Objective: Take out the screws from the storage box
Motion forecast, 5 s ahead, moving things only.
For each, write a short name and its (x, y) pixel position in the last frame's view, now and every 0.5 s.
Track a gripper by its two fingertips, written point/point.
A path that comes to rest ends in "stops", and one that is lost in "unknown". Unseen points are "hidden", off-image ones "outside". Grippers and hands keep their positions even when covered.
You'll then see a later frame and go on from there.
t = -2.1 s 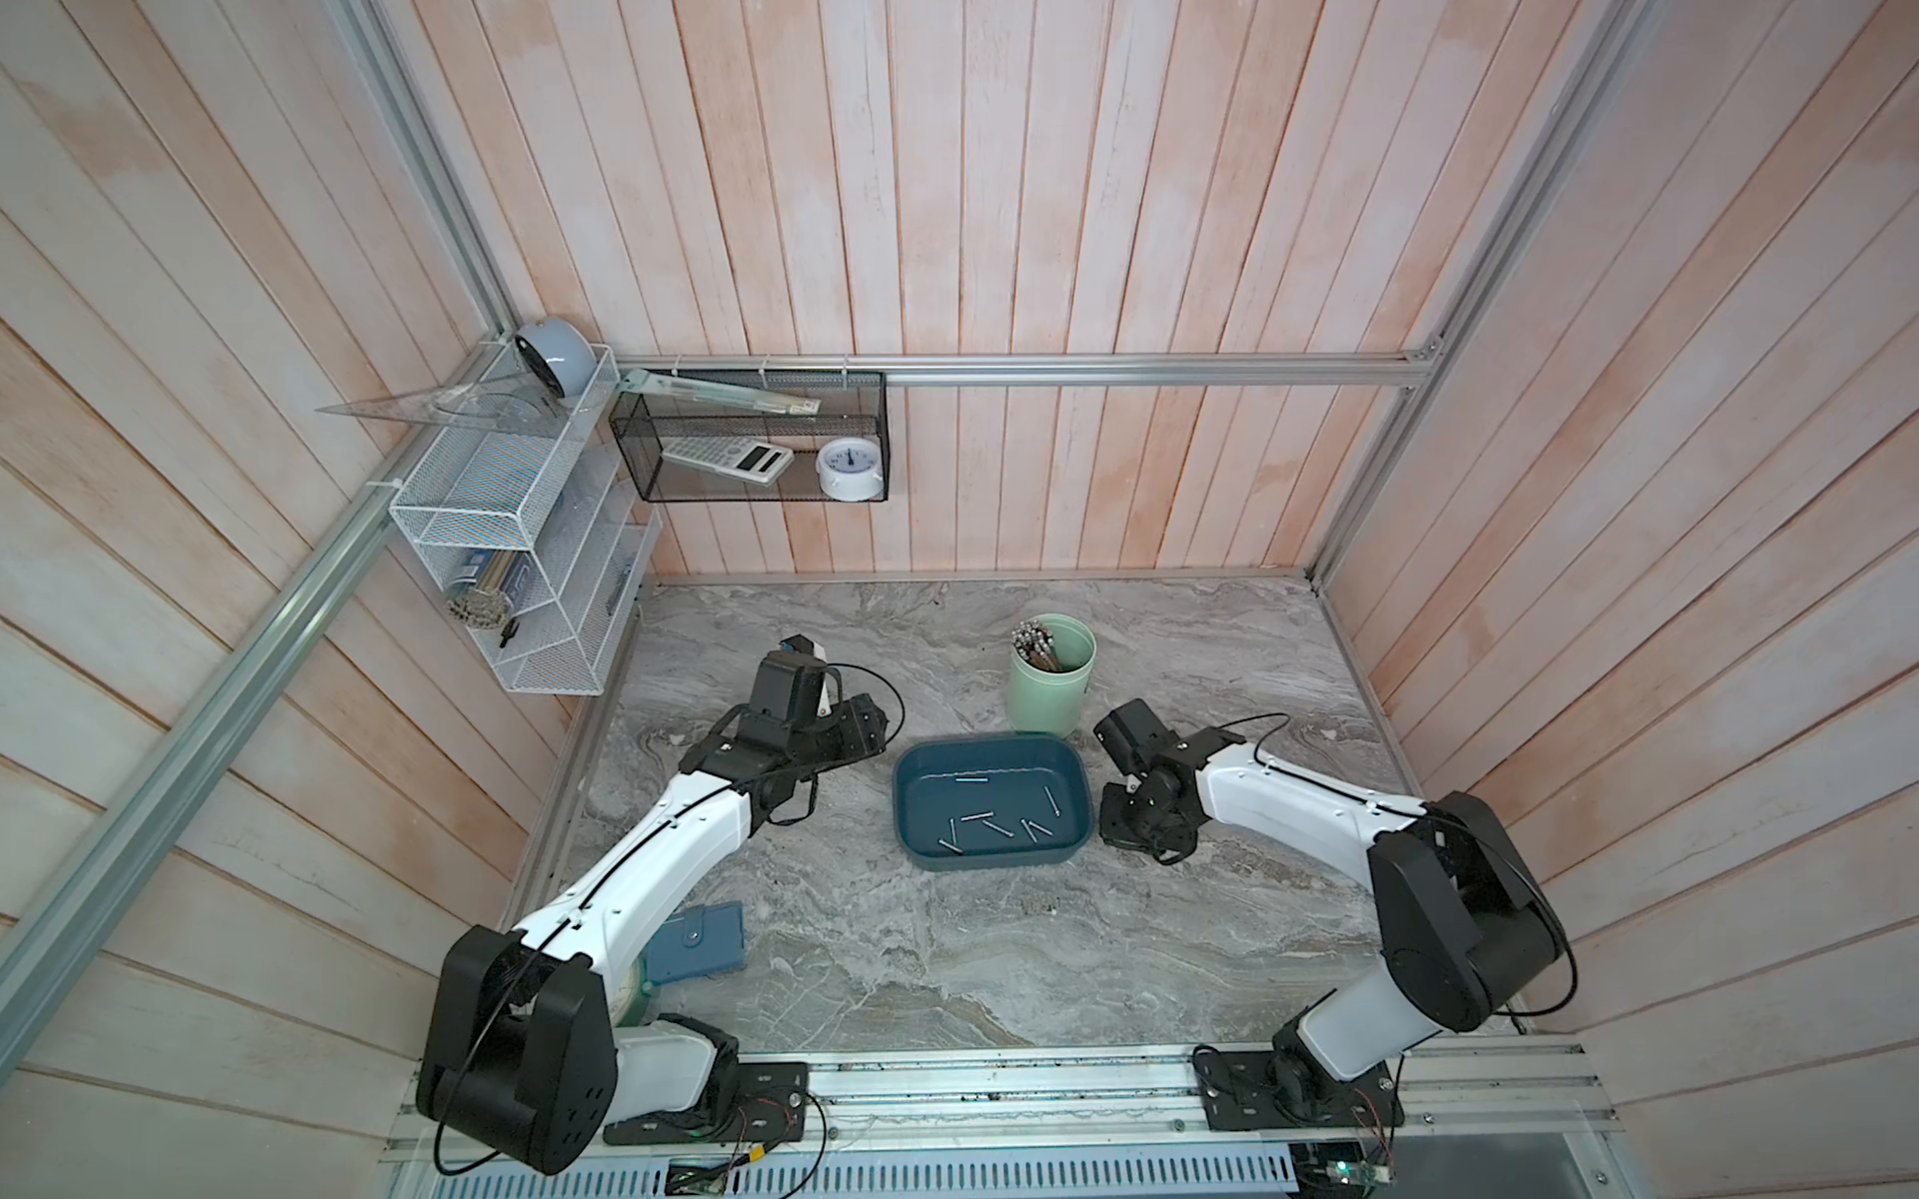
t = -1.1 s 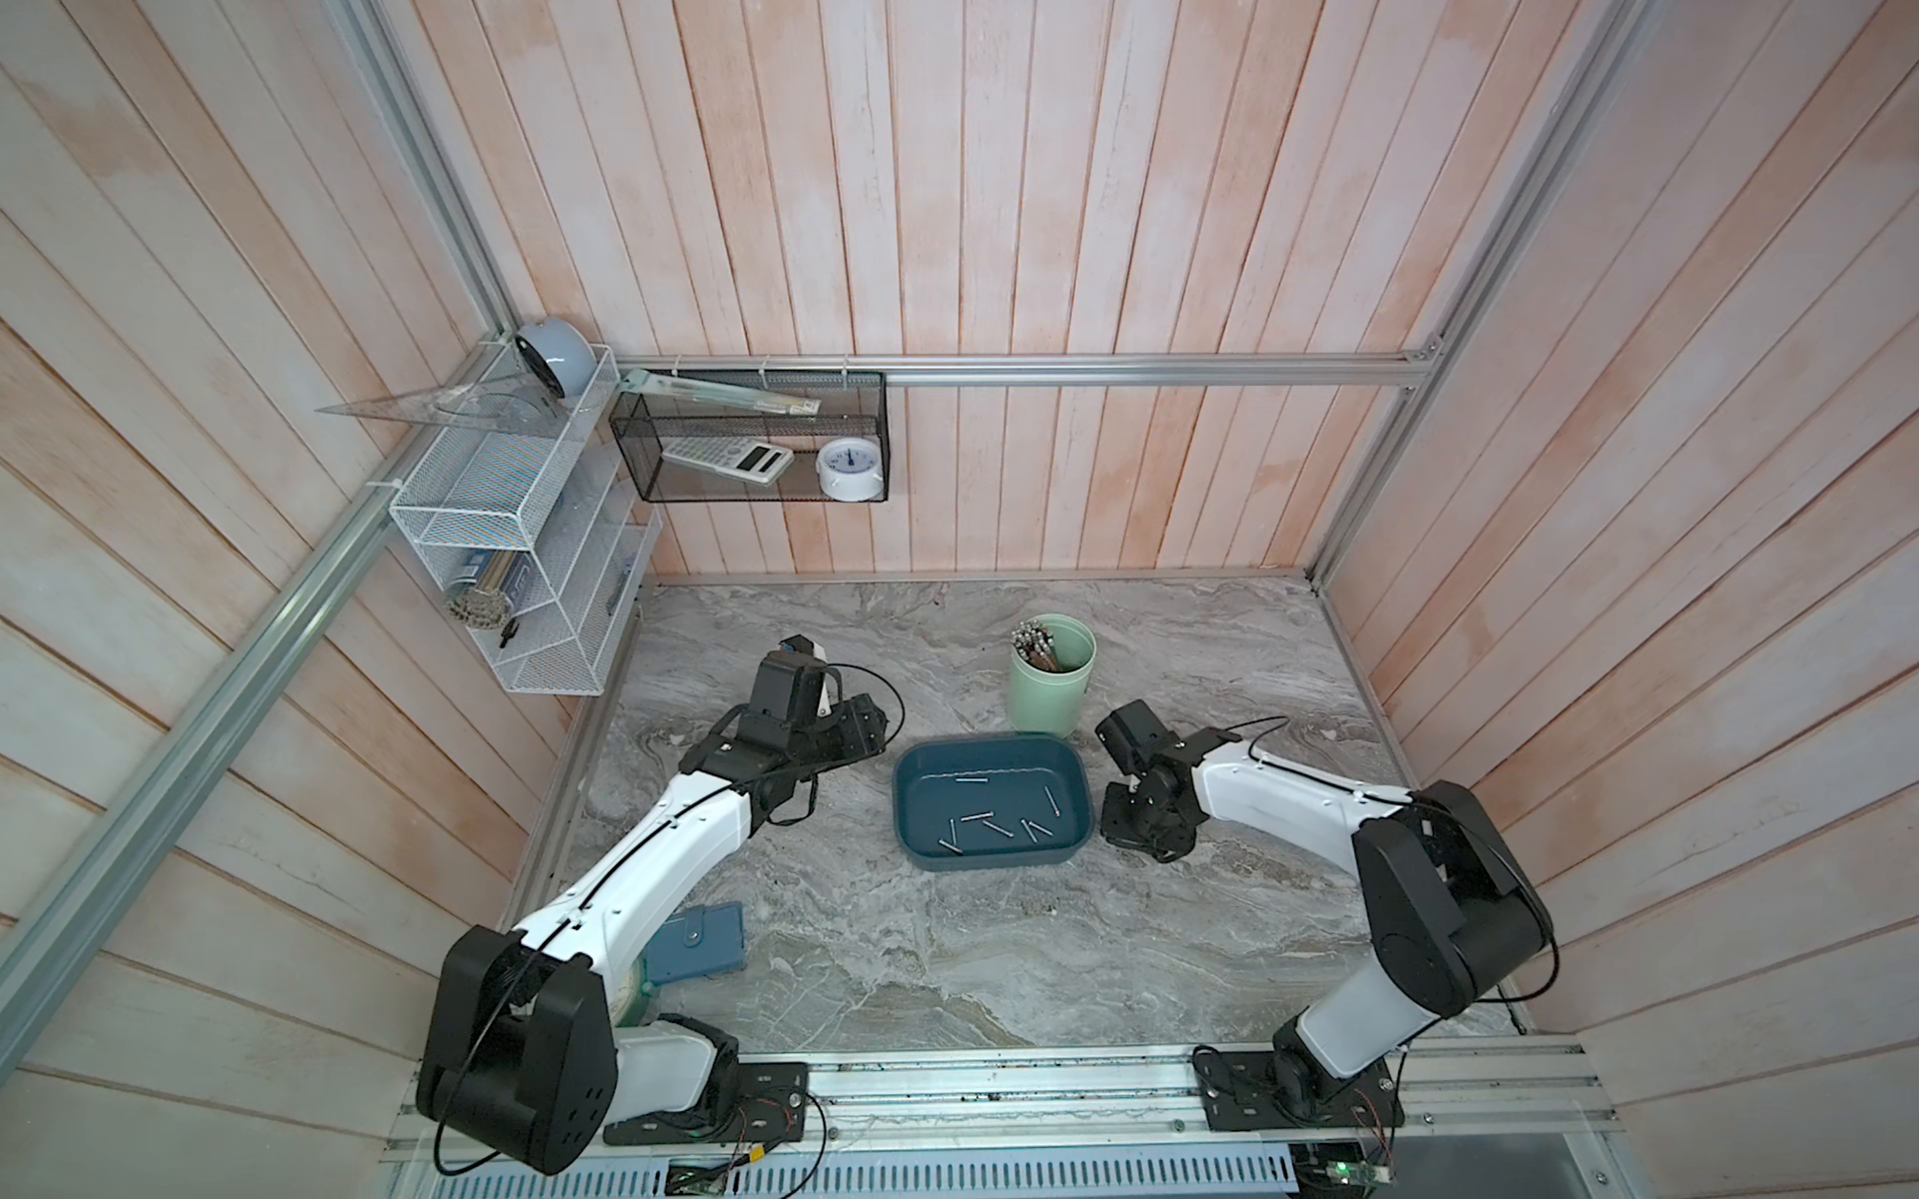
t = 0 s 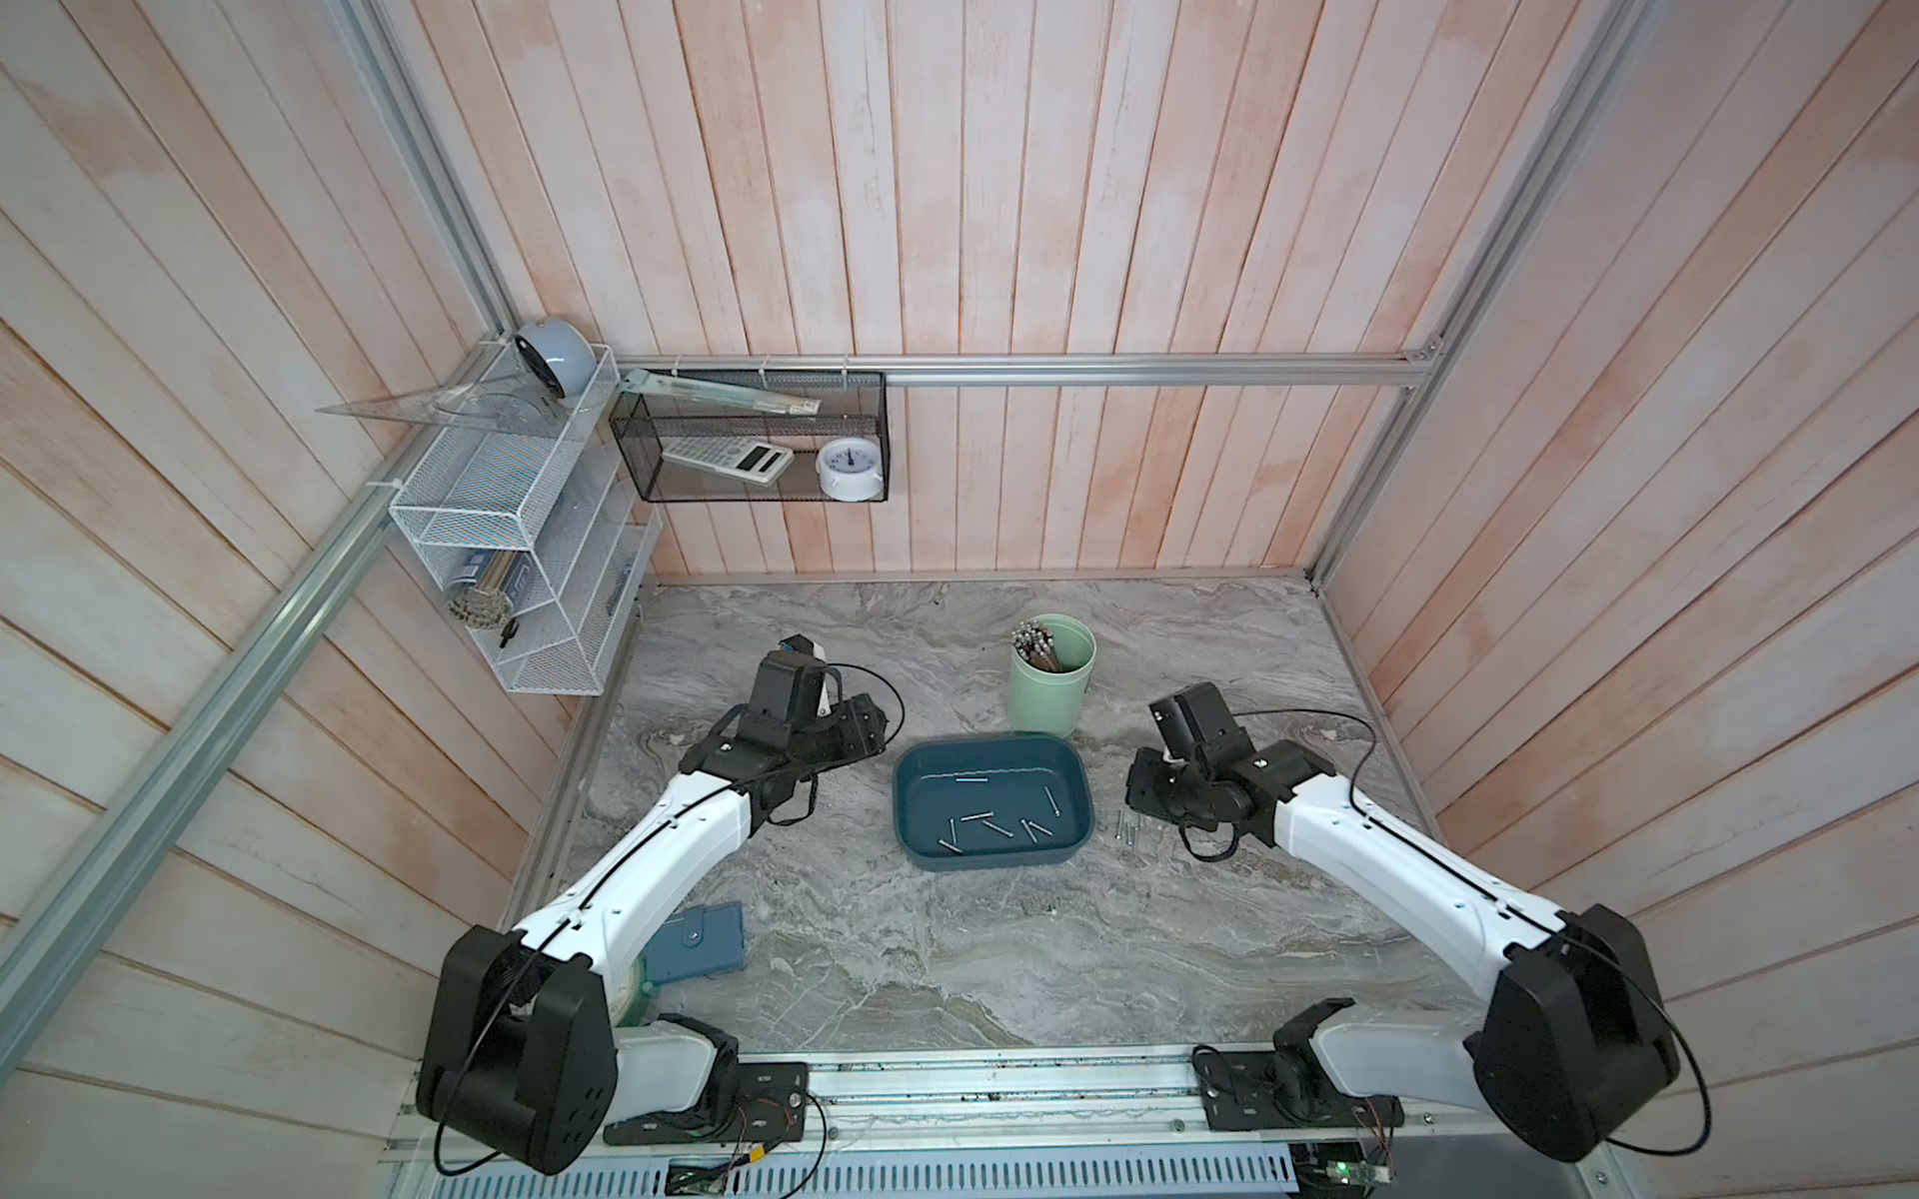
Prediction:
robot's right gripper: (1133, 790)/(1147, 794) (1027, 769)/(1046, 767) (977, 779)/(1001, 771) (973, 795)/(998, 785) (964, 787)/(988, 776) (963, 790)/(971, 785) (953, 790)/(969, 782) (954, 790)/(959, 788) (961, 767)/(965, 765) (1039, 769)/(1044, 768) (1145, 794)/(1151, 794)

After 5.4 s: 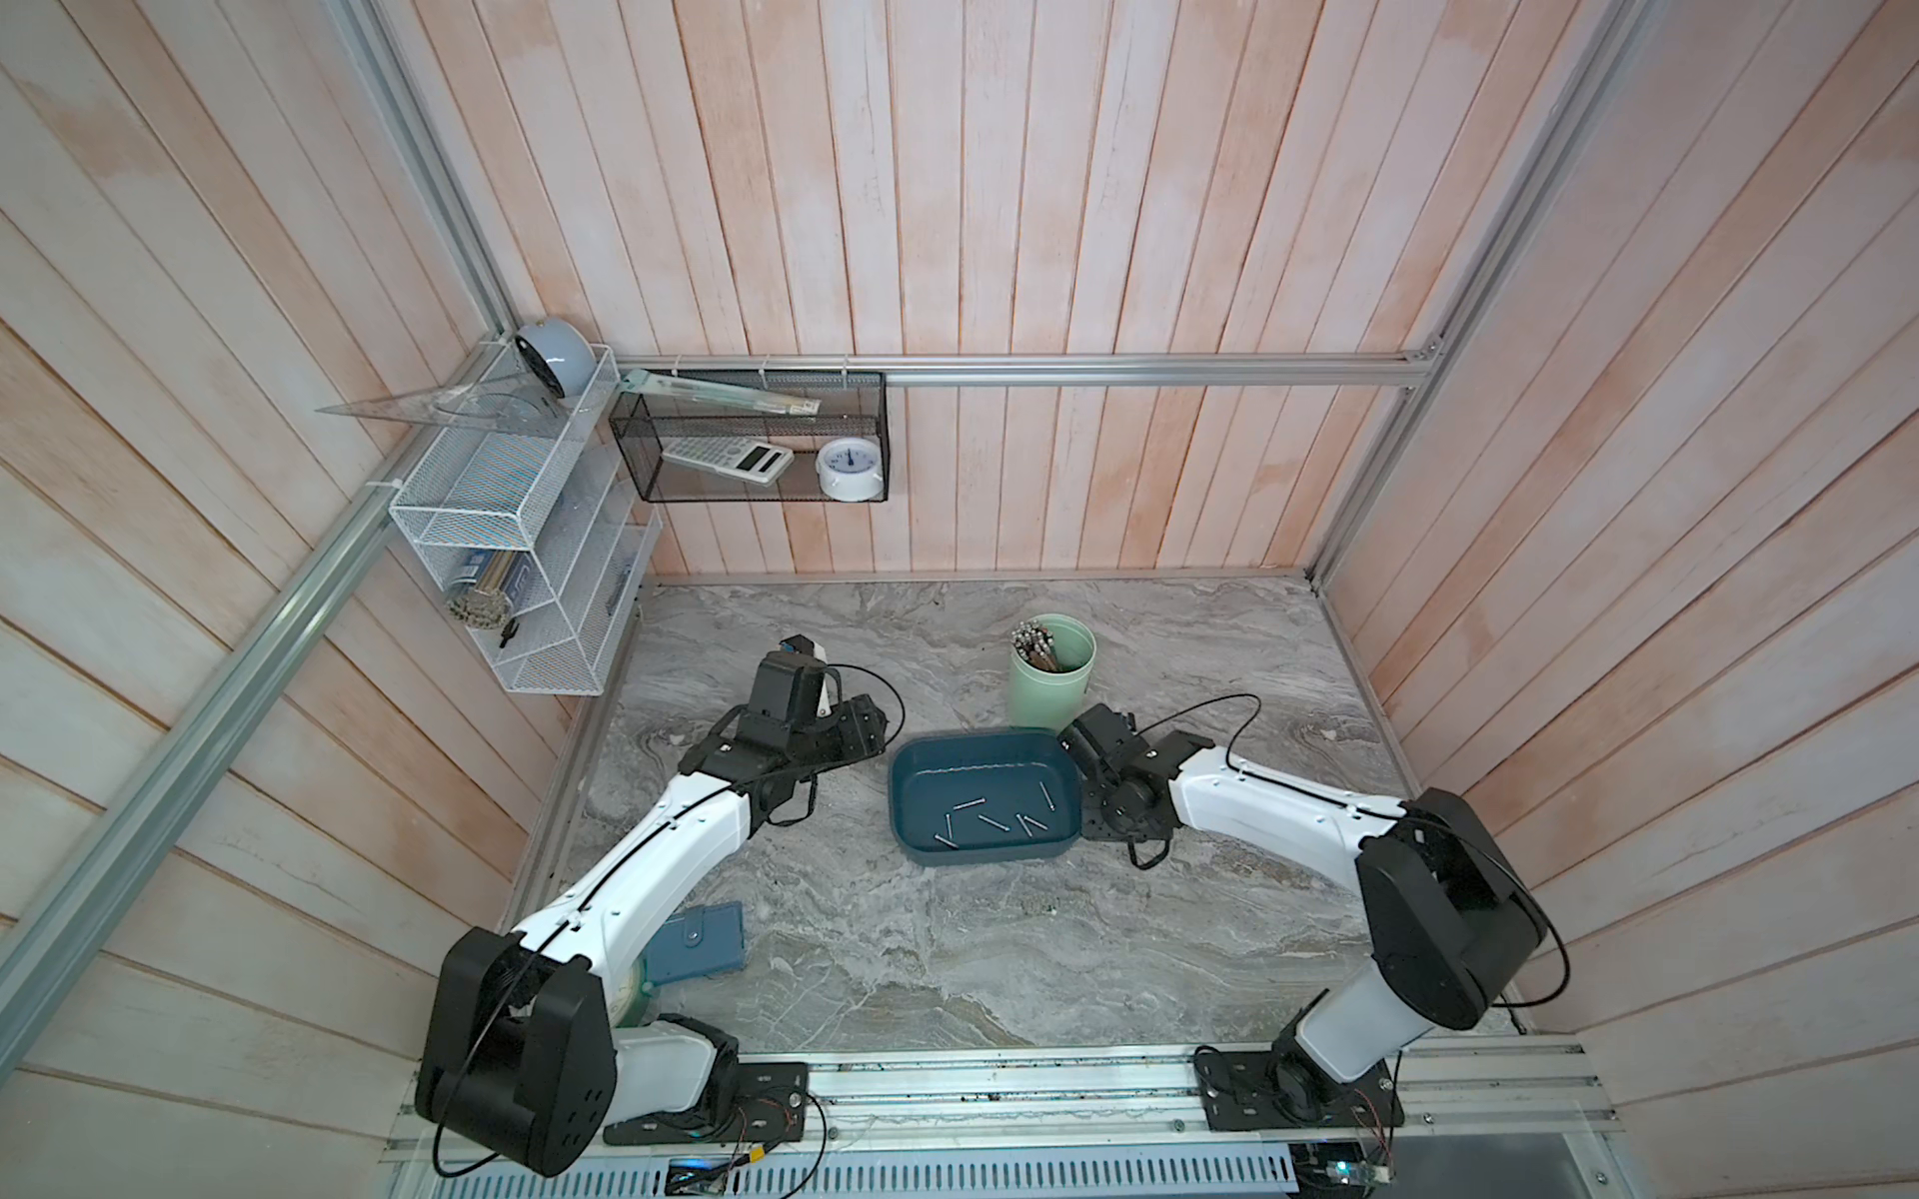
robot's right gripper: (1112, 821)/(1117, 821) (1106, 835)/(1111, 835) (1103, 831)/(1115, 832) (1085, 794)/(1107, 794) (979, 809)/(1016, 794) (953, 843)/(984, 826) (963, 839)/(969, 836) (962, 815)/(964, 814) (964, 789)/(966, 788) stops

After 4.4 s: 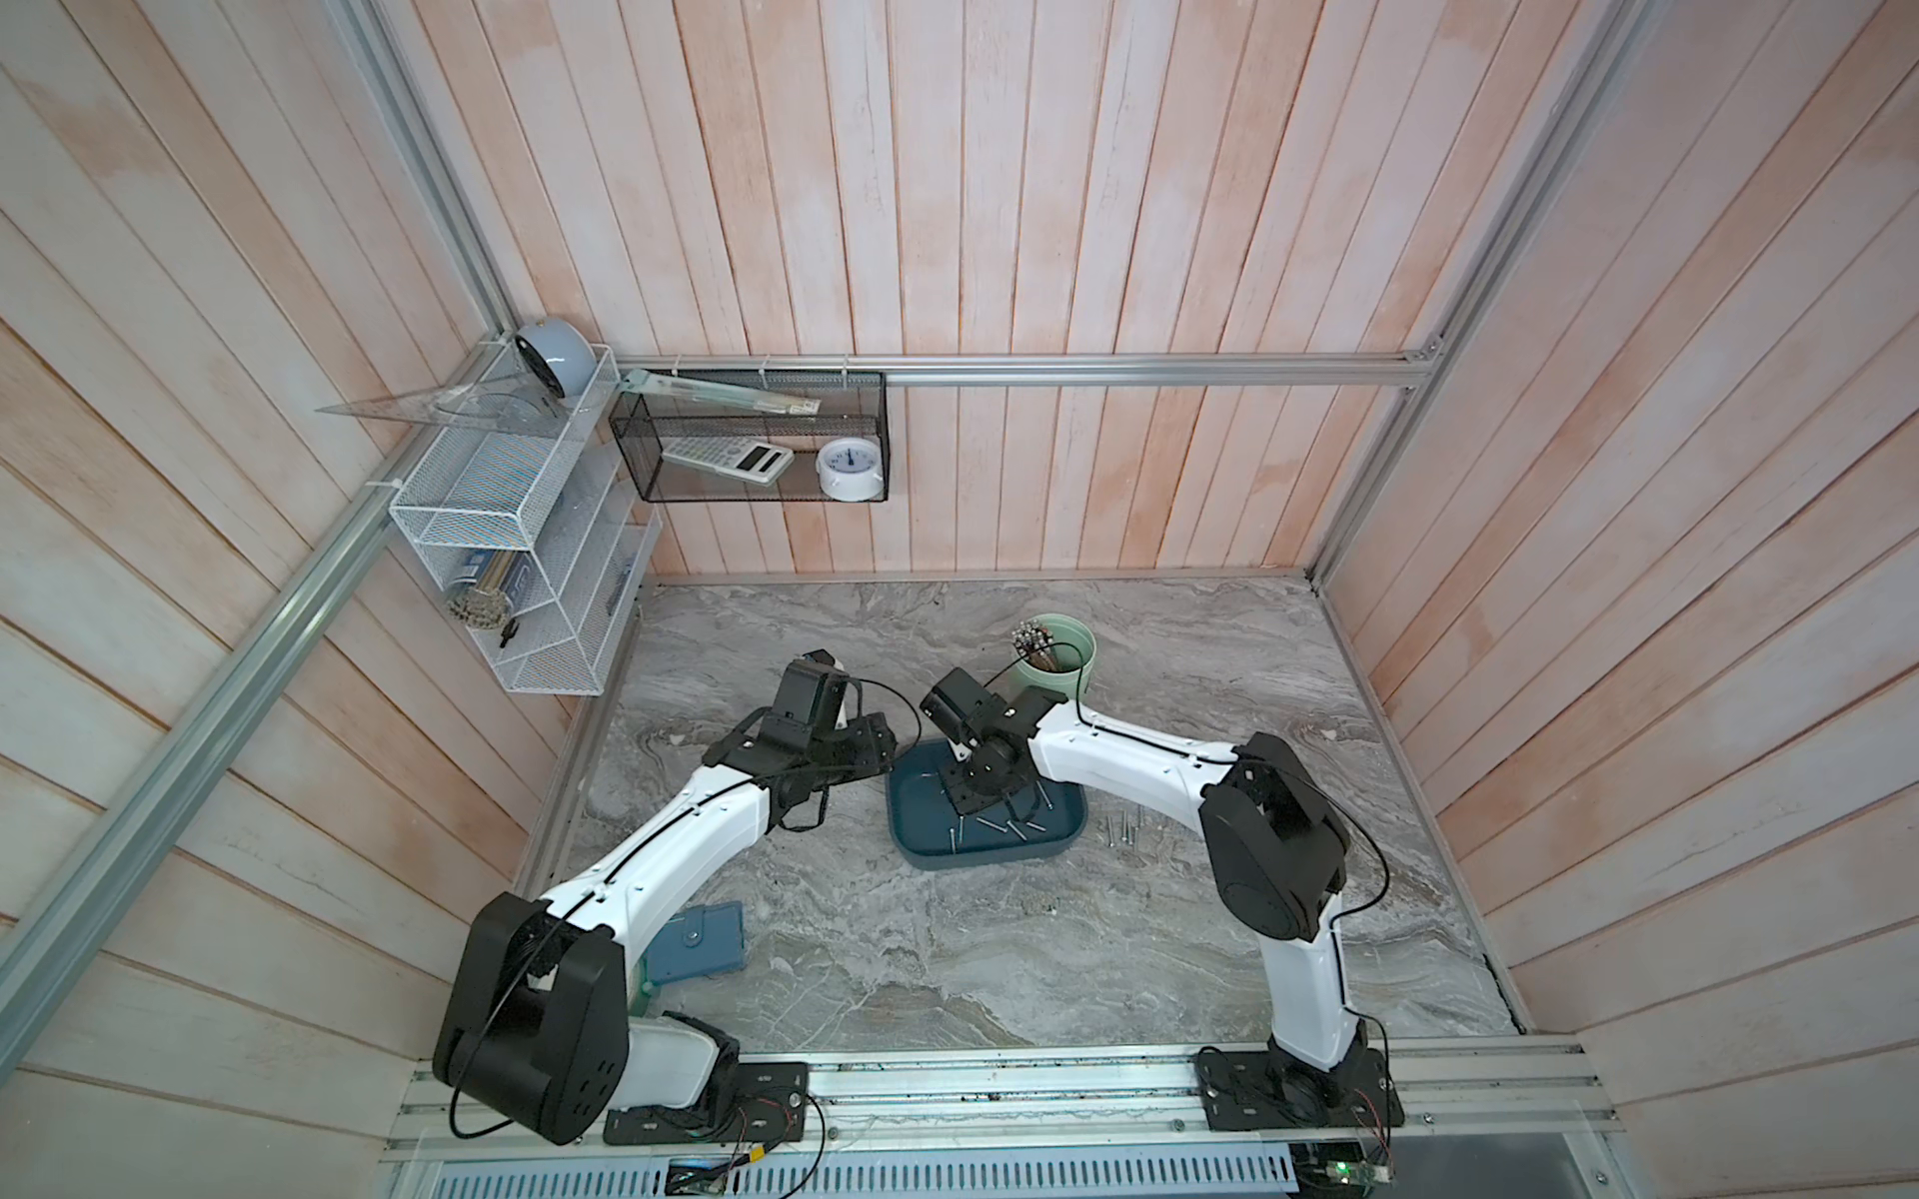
robot's right gripper: (964, 795)/(977, 789) (960, 788)/(982, 787) (950, 779)/(972, 780) (944, 779)/(967, 780) (952, 782)/(960, 782) (953, 783)/(960, 783) (959, 761)/(967, 761) (1019, 750)/(1028, 750) (1142, 769)/(1151, 770) (1122, 790)/(1130, 791) (1102, 791)/(1110, 792)

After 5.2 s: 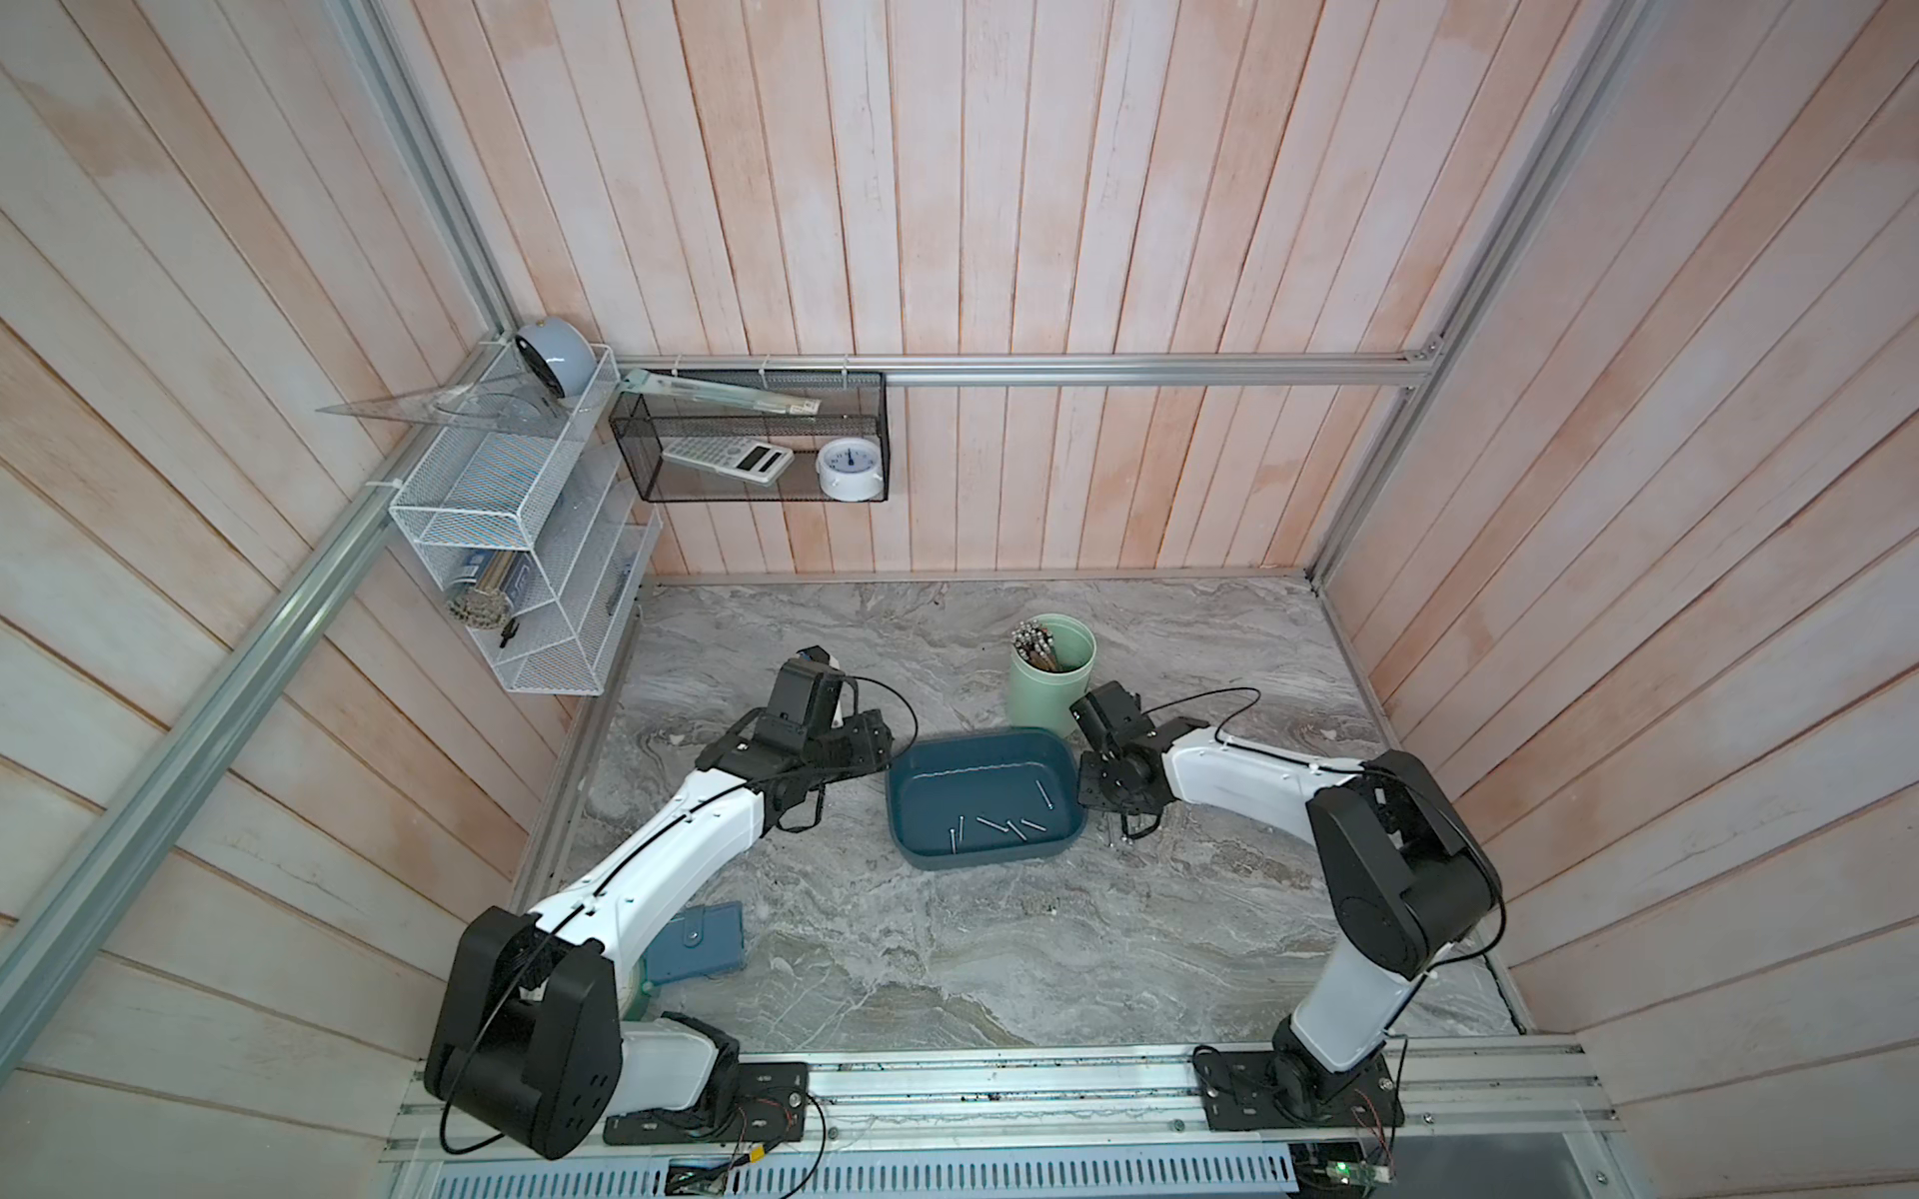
robot's right gripper: (1103, 793)/(1111, 794) (1102, 792)/(1115, 794) (1104, 771)/(1120, 773) (1018, 767)/(1032, 765) (1020, 796)/(1033, 793) (1033, 802)/(1048, 798) (1040, 801)/(1042, 801) (1024, 775)/(1026, 774) (1033, 789)/(1045, 786) stops

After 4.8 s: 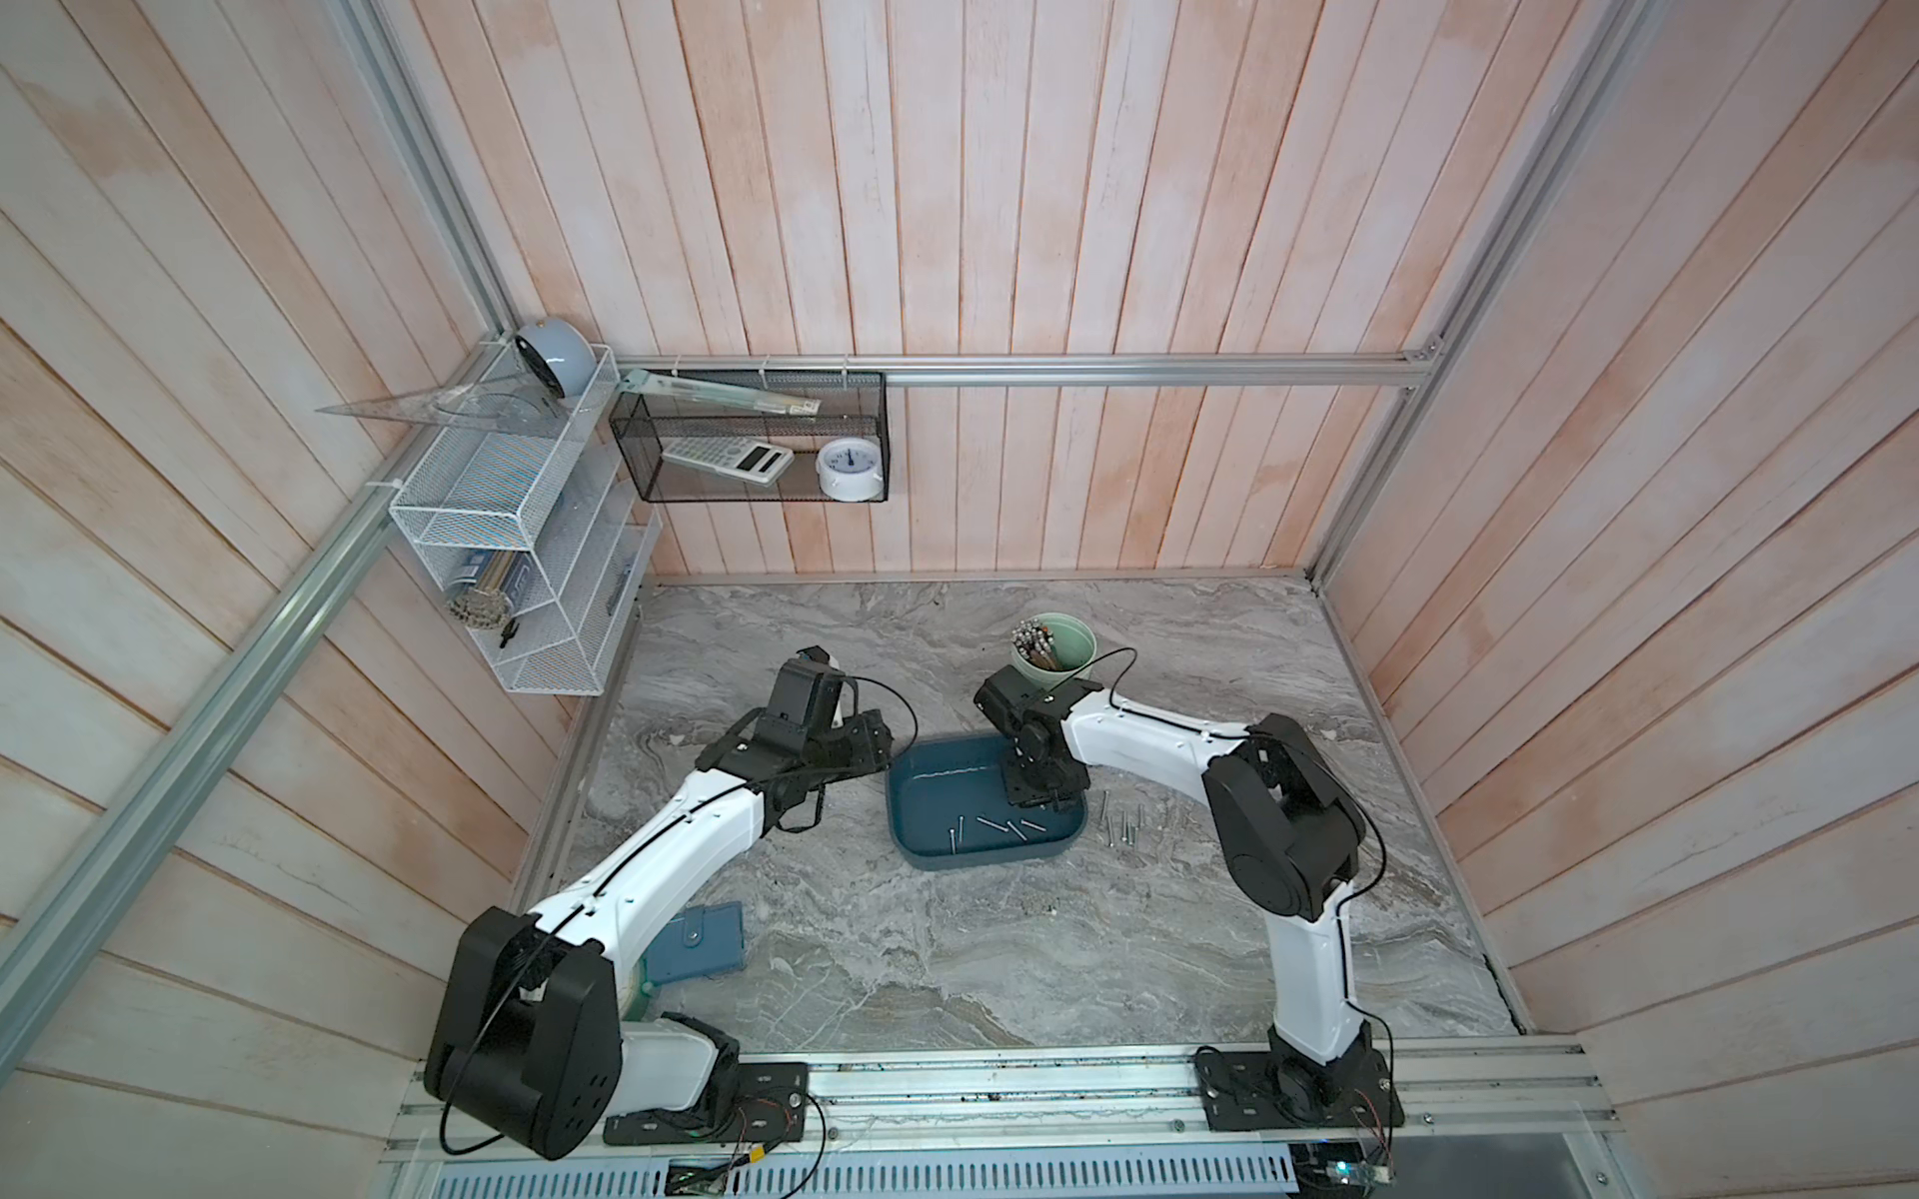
robot's right gripper: (1032, 795)/(1045, 792) (1032, 792)/(1038, 791) (1011, 766)/(1016, 765) (1084, 754)/(1090, 754) (1136, 782)/(1142, 783) (1115, 808)/(1121, 808) (1112, 808)/(1130, 811) (1082, 764)/(1110, 770) (1053, 763)/(1080, 768) (1061, 778)/(1068, 779) (1043, 801)/(1049, 803)

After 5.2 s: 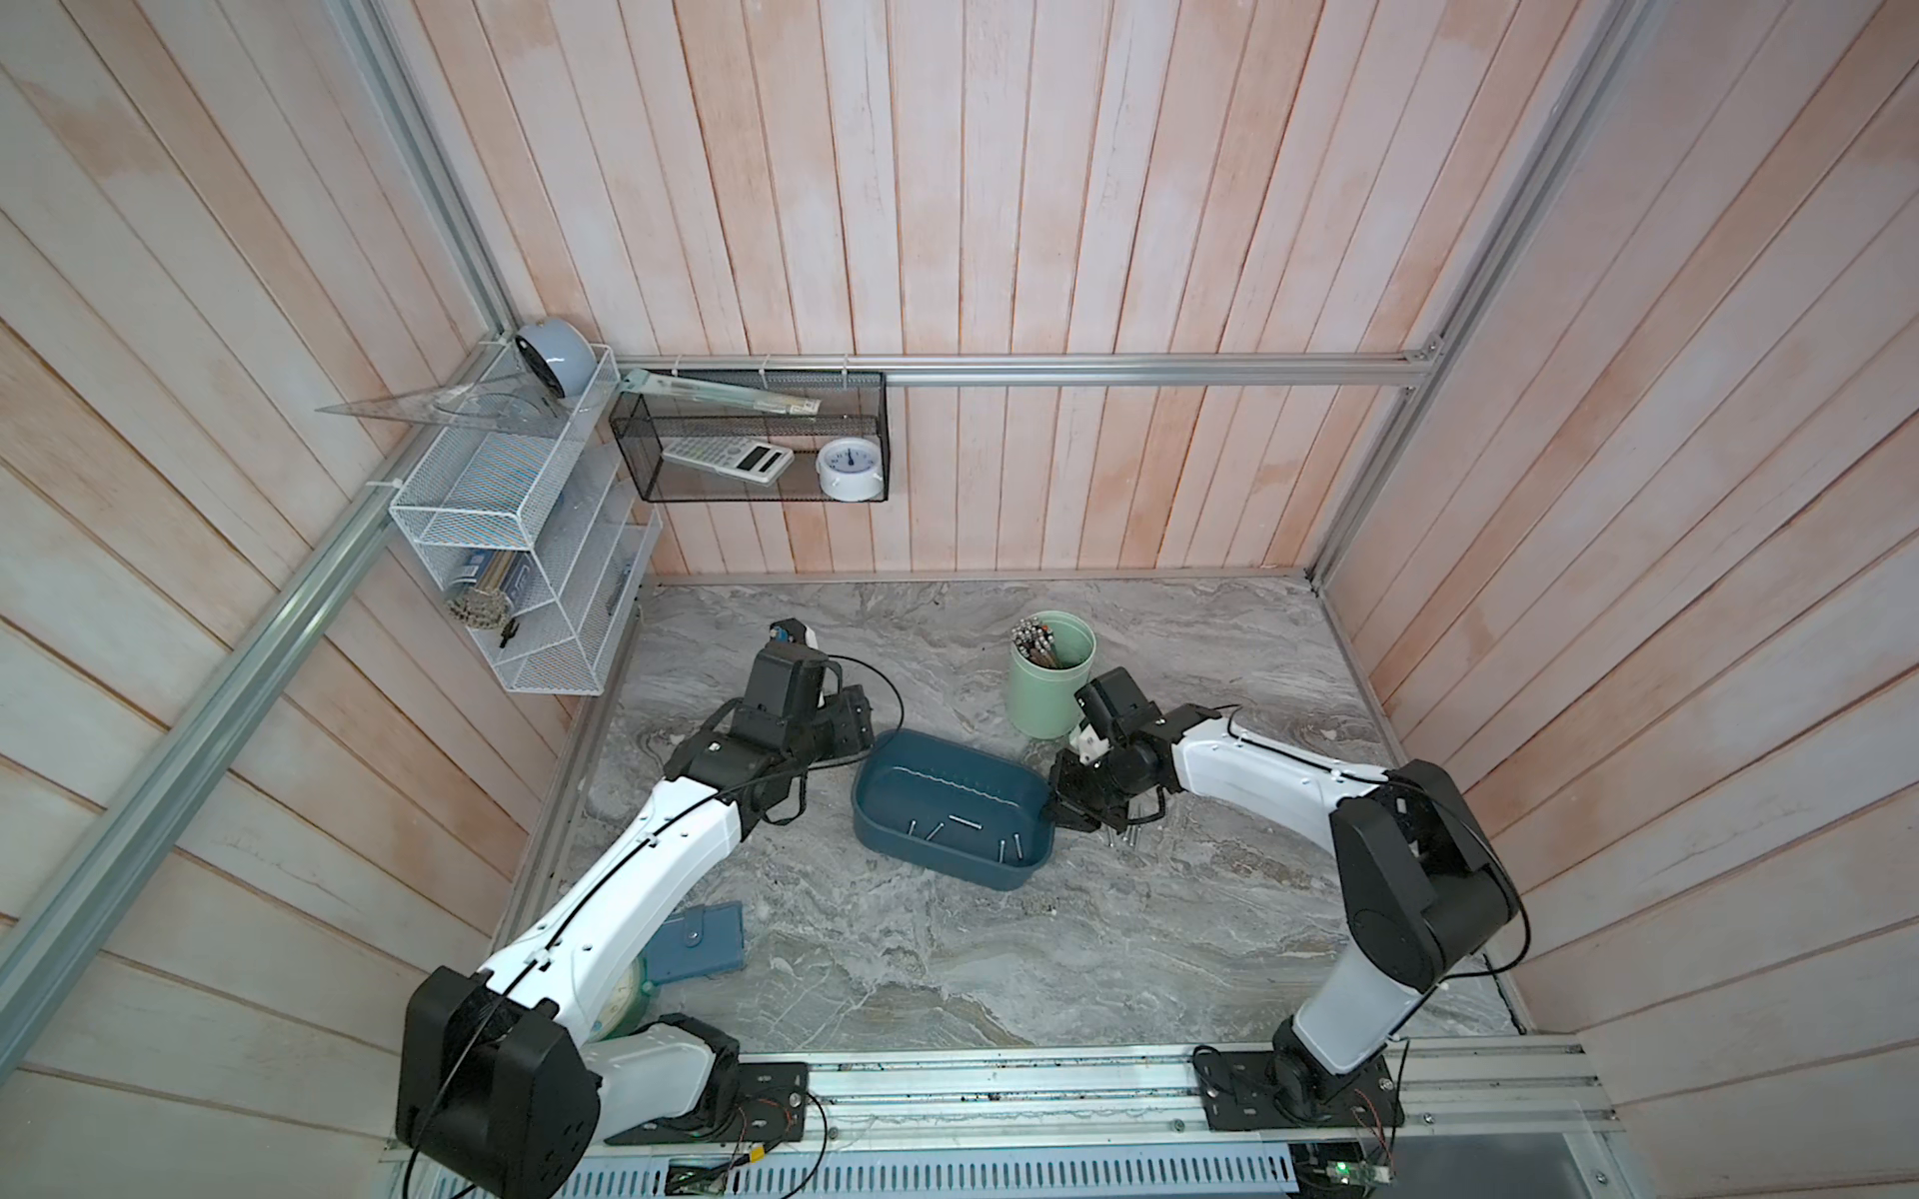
silver screw: (912, 821) (949, 780) (989, 788) (999, 788) (1011, 788) hidden hidden hidden hidden hidden hidden
silver screw: (939, 827) (988, 795) (1010, 796) (1019, 791) (1028, 791) hidden hidden hidden hidden hidden hidden
silver screw: (963, 821) (1006, 821) (1030, 801) (1036, 794) (1043, 794) hidden hidden hidden hidden hidden hidden
silver screw: (1004, 845) (1031, 837) (1049, 827) (1057, 818) (1061, 818) hidden hidden hidden hidden hidden hidden
silver screw: (1013, 842) (1030, 819) (1045, 810) (1051, 803) (1059, 803) hidden hidden hidden hidden hidden hidden
robot's left gripper: (812, 718)/(867, 707) (807, 706)/(870, 694) (805, 738)/(880, 726) (835, 765)/(900, 752) (843, 776)/(898, 766) stops
robot's right gripper: (1040, 817)/(1045, 820) (1050, 825)/(1056, 828) (1065, 805)/(1071, 807) (1066, 799)/(1075, 800) (1082, 787)/(1100, 786) (1042, 782)/(1059, 777) (1041, 817)/(1056, 814) stops

